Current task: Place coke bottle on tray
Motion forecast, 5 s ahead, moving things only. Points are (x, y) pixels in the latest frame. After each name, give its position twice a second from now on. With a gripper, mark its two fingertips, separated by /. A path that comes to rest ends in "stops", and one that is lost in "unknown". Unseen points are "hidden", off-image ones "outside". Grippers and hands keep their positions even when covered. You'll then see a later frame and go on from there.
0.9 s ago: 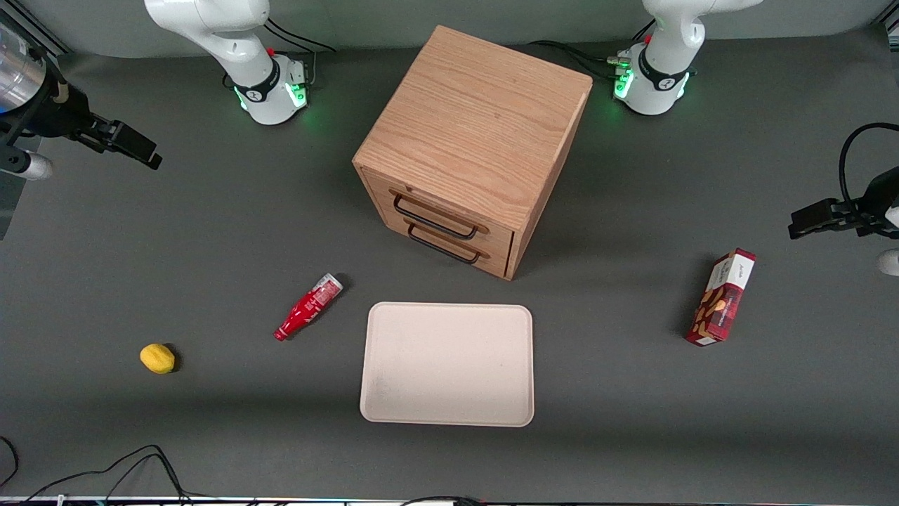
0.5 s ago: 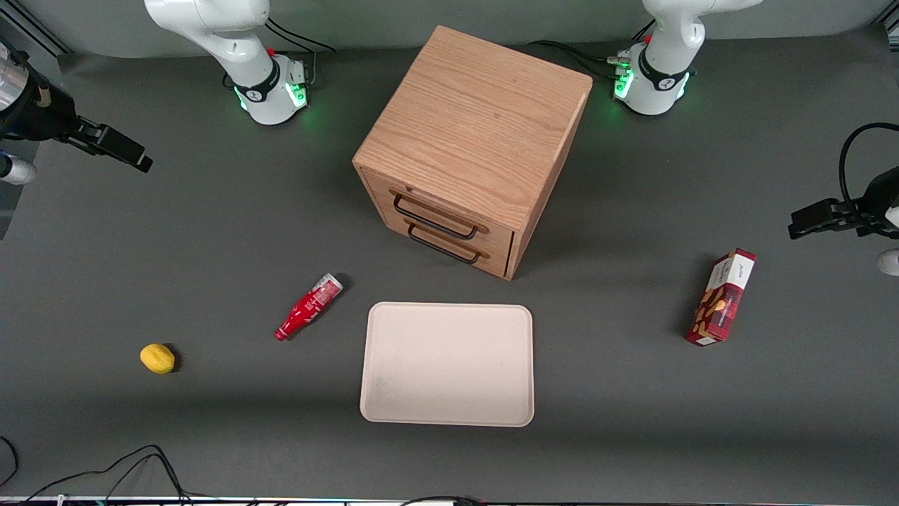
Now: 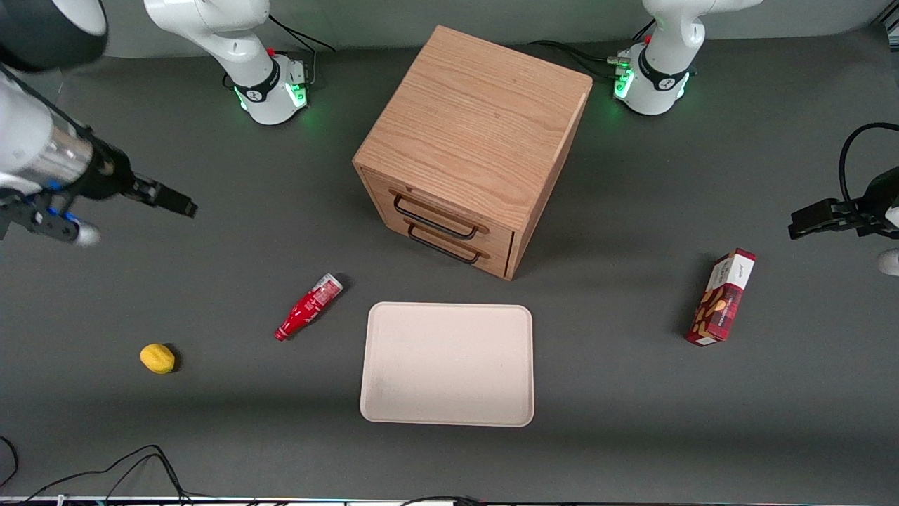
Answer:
red coke bottle: (310, 305) (310, 305) (310, 305) (310, 305) (310, 305) (301, 308) (262, 320) (285, 340) (359, 361) (382, 366) (396, 366)
gripper: (150, 196)/(194, 212) (218, 245)/(252, 270) (271, 283)/(297, 311) (299, 293)/(321, 319) (304, 295)/(325, 318) (307, 301)/(321, 315) (251, 310)/(273, 319) (287, 336)/(312, 337) (357, 360)/(378, 362) (375, 361)/(395, 362) (369, 363)/(397, 364)

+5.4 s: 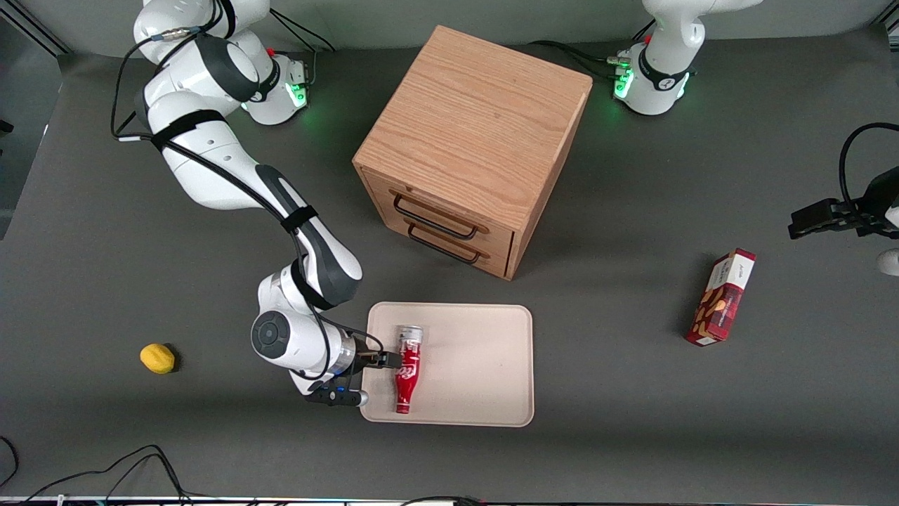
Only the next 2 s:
red coke bottle: (407, 367) (433, 368) (454, 370) (467, 371) (476, 372)
gripper: (364, 363)/(399, 365) (347, 372)/(384, 374) (199, 311)/(247, 318) (93, 204)/(146, 219) (106, 157)/(154, 172)

